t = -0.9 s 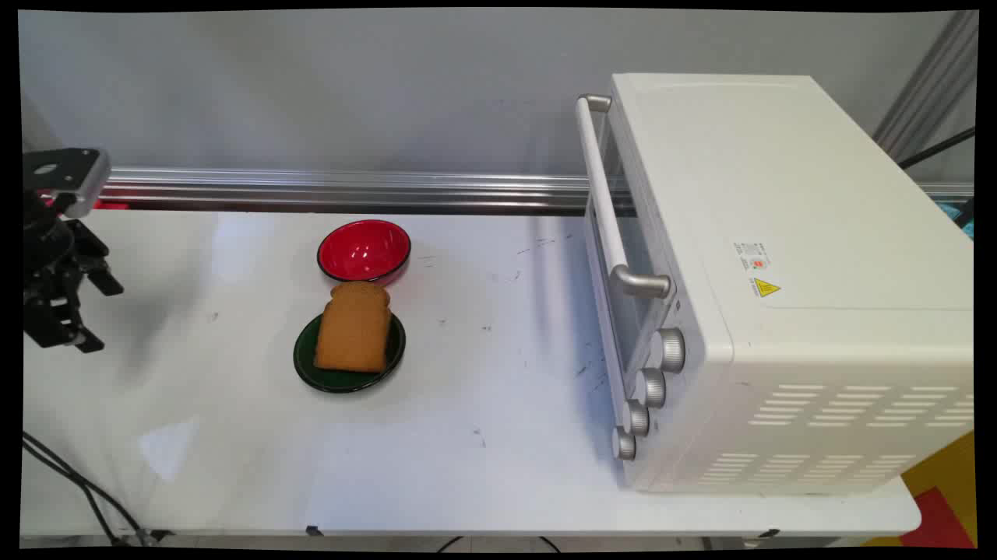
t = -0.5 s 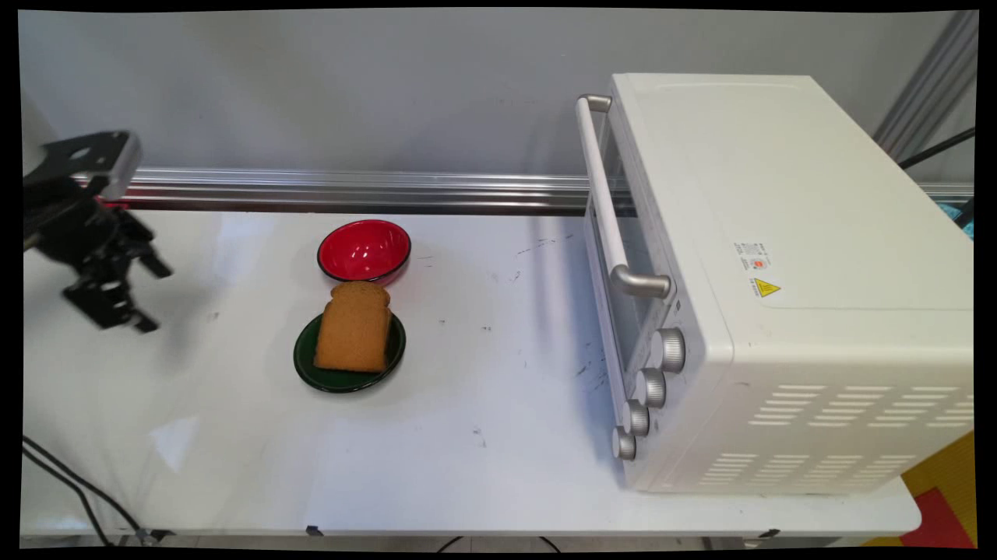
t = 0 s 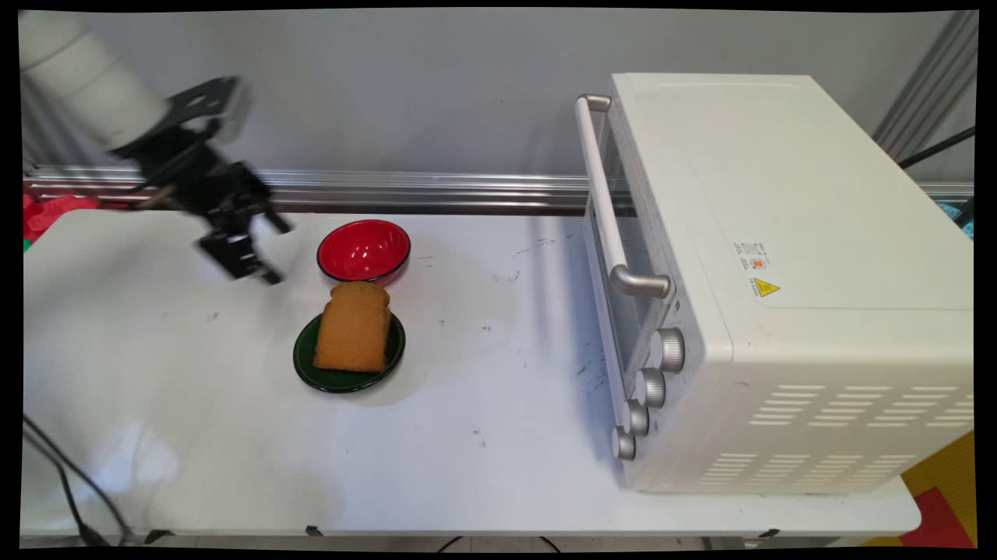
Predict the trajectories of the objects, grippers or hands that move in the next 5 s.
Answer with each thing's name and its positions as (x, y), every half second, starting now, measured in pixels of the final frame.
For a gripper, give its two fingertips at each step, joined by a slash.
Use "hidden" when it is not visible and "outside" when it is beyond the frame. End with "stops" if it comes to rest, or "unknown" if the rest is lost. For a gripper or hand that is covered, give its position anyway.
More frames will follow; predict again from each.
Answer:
white oven door with glass window: (620, 247) (620, 247) (620, 247) (620, 247) (620, 247) (620, 247) (620, 247) (619, 247) (612, 248) (587, 253) (562, 259)
robot gripper: (276, 280)/(285, 229) (416, 238)/(421, 192) (519, 193)/(520, 156) (575, 166)/(571, 133) (608, 156)/(600, 123) (610, 159)/(604, 142) (613, 161)/(608, 152) (615, 168)/(610, 160) (607, 185)/(604, 177) (565, 204)/(563, 197) (522, 224)/(522, 217)

